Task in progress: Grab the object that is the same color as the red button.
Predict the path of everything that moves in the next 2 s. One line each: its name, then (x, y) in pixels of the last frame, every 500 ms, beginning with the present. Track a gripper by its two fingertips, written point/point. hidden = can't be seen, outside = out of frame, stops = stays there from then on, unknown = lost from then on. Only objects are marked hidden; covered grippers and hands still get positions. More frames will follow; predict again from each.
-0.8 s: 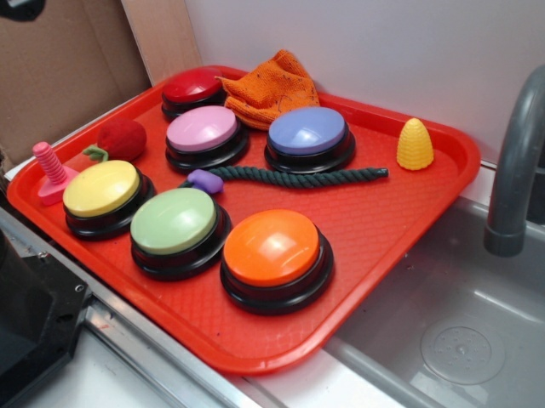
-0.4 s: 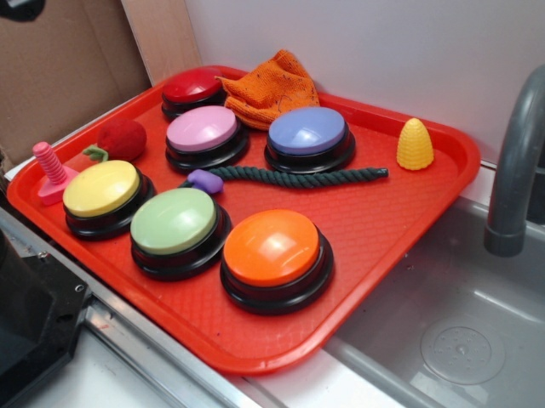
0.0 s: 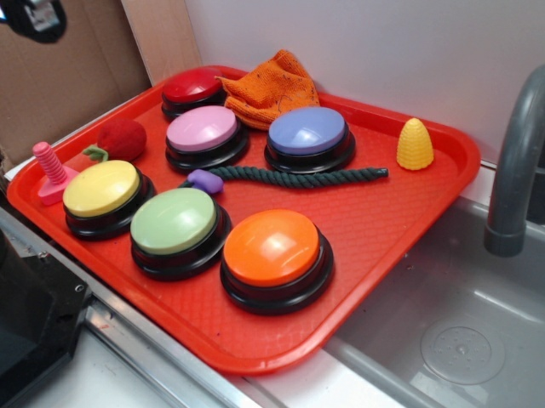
red plush strawberry: (118, 141) (118, 141) (121, 143) (125, 148) (124, 150)
robot's right gripper: (15, 29)/(52, 44) (56, 57)/(86, 77) (99, 113)/(127, 132) (120, 139)/(145, 157) (124, 149)/(143, 162)

